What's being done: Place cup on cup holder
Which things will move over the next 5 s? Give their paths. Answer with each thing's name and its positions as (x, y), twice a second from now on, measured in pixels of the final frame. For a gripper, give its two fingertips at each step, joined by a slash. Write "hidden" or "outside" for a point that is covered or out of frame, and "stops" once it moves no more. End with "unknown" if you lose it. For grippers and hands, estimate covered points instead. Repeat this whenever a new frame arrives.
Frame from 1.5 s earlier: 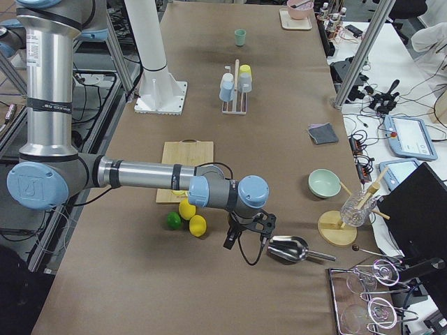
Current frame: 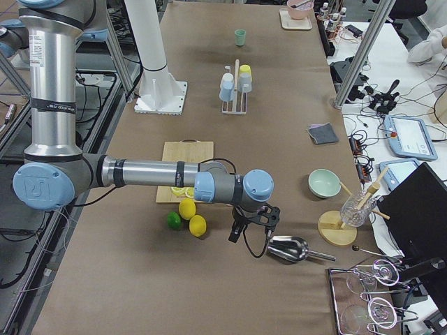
robot's left gripper: outside/(246, 0) outside/(246, 0) outside/(252, 4) (261, 10)/(262, 16) (266, 16)/(265, 23) (267, 21)/(265, 27) (265, 27)/(263, 34) (258, 30)/(257, 37) (252, 34)/(250, 41) (246, 38)/(244, 45) (243, 40)/(241, 47)
robot's right gripper: (241, 216)/(233, 237) (247, 212)/(239, 234) (258, 204)/(252, 224) (264, 197)/(259, 216) (265, 194)/(260, 213) (261, 190)/(256, 208) (255, 186)/(251, 204) (249, 183)/(248, 201) (245, 186)/(245, 204) (243, 187)/(242, 205) (241, 188)/(240, 206)

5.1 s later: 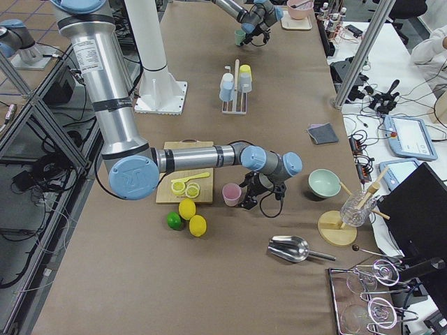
pink cup: (231, 194) (231, 194) (231, 194) (231, 194) (231, 194) (230, 193) (231, 193) (233, 192) (236, 191) (245, 180) (253, 168)
green cup: (240, 37) (240, 37) (240, 37) (240, 37) (240, 36) (240, 35) (241, 31) (243, 23) (246, 16) hidden hidden
robot's left gripper: (242, 40)/(240, 47) (242, 41)/(239, 47) (241, 41)/(239, 47) (241, 40)/(239, 47) (240, 39)/(238, 46) (239, 40)/(237, 45) (238, 36)/(236, 41) (241, 29)/(240, 34) (246, 21)/(244, 26) (254, 14)/(249, 20) (261, 13)/(255, 19)
robot's right gripper: (240, 188)/(240, 206) (238, 189)/(237, 207) (235, 189)/(234, 207) (234, 190)/(233, 208) (232, 190)/(232, 208) (231, 191)/(231, 208) (229, 194)/(229, 206) (229, 193)/(229, 206) (236, 190)/(236, 203) (245, 177)/(246, 190) (254, 162)/(255, 176)

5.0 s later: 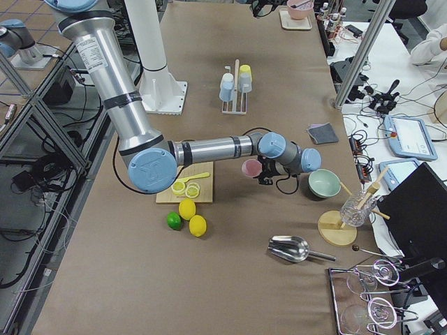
pink cup: (253, 168) hidden hidden hidden (268, 118) (267, 113) (265, 104) (262, 96) (261, 87) (256, 82) (252, 78)
green cup: hidden hidden (275, 19) (269, 20) (264, 21) (255, 25) (244, 30) (234, 34) (239, 34) (244, 28) (248, 24)
robot's left gripper: (260, 12)/(255, 19) (268, 16)/(263, 23) (277, 21)/(272, 28) (281, 26)/(276, 32) (275, 23)/(267, 26) (259, 31)/(251, 33) (247, 33)/(239, 36) (241, 34)/(233, 37) (246, 33)/(238, 37) (252, 27)/(246, 32) (254, 22)/(249, 27)
robot's right gripper: (254, 163)/(254, 177) (259, 154)/(260, 168) (264, 140)/(264, 154) (274, 121)/(273, 134) (275, 110)/(277, 121) (268, 101)/(272, 109) (264, 93)/(270, 99) (262, 87)/(271, 91) (256, 80)/(267, 82) (248, 76)/(259, 76) (246, 73)/(257, 71)

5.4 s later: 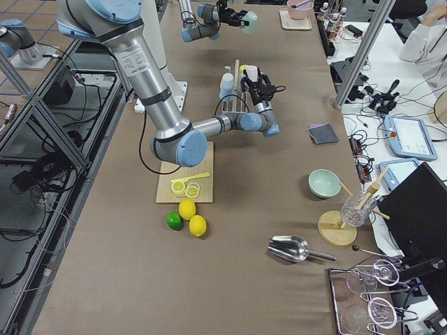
pink cup: (251, 75) (248, 74) (248, 74) (247, 74) (247, 79) (246, 84) (245, 90) stops
green cup: (249, 22) (249, 22) (249, 22) (249, 22) (249, 23) (249, 23) (249, 23) (247, 26) (246, 29) (243, 34) (238, 40)
robot's left gripper: (255, 21)/(249, 26) (255, 21)/(250, 26) (255, 21)/(250, 26) (255, 21)/(250, 26) (255, 21)/(250, 26) (255, 21)/(249, 26) (255, 21)/(249, 26) (255, 23)/(249, 28) (254, 28)/(247, 33) (248, 36)/(240, 41) (241, 42)/(233, 46)
robot's right gripper: (245, 70)/(256, 68) (243, 69)/(254, 68) (242, 68)/(253, 66) (241, 70)/(253, 67) (240, 72)/(252, 70) (239, 74)/(255, 71) (244, 73)/(261, 71) (258, 74)/(274, 74) (270, 82)/(283, 87) (274, 90)/(281, 102) (274, 99)/(273, 114)

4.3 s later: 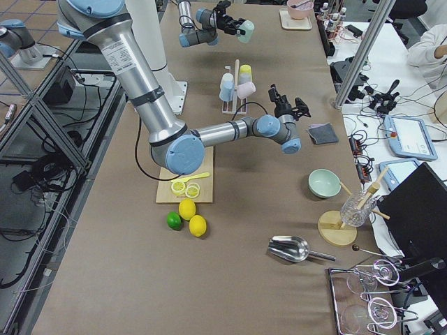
green cup: (245, 31) (240, 37) (235, 43) (230, 49) (231, 50) (230, 53) (229, 55) stops
robot's left gripper: (252, 31)/(245, 36) (244, 40)/(236, 44) (238, 44)/(229, 48) (237, 48)/(229, 53) (238, 50)/(230, 54) (238, 52)/(230, 57) (236, 55)/(228, 59) (235, 56)/(227, 61) stops
robot's right gripper: (273, 86)/(283, 96) (276, 94)/(278, 109) (268, 106)/(264, 122) (259, 116)/(255, 133) (255, 123)/(251, 142) (248, 130)/(245, 148) (241, 149)/(242, 168) (236, 167)/(241, 187) (230, 180)/(235, 199) (234, 195)/(235, 215) (238, 198)/(234, 218)

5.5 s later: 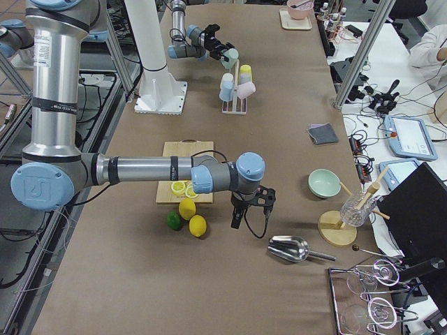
green cup: (230, 59) (230, 60) (228, 64) (226, 70) stops
robot's left gripper: (237, 58)/(229, 62) (237, 60)/(229, 65) (237, 61)/(229, 65) (237, 60)/(226, 66) (237, 57)/(227, 64) (241, 39)/(230, 45) (255, 28)/(246, 38) (267, 32)/(258, 45) (270, 38)/(261, 50) (269, 31)/(260, 41) (260, 19)/(254, 28)
robot's right gripper: (240, 205)/(235, 225) (244, 208)/(238, 229) (246, 209)/(241, 230) (246, 209)/(241, 230) (245, 211)/(239, 232) (246, 210)/(240, 231) (248, 215)/(242, 236) (250, 213)/(244, 235) (251, 212)/(244, 234) (252, 209)/(245, 230) (253, 207)/(245, 228)

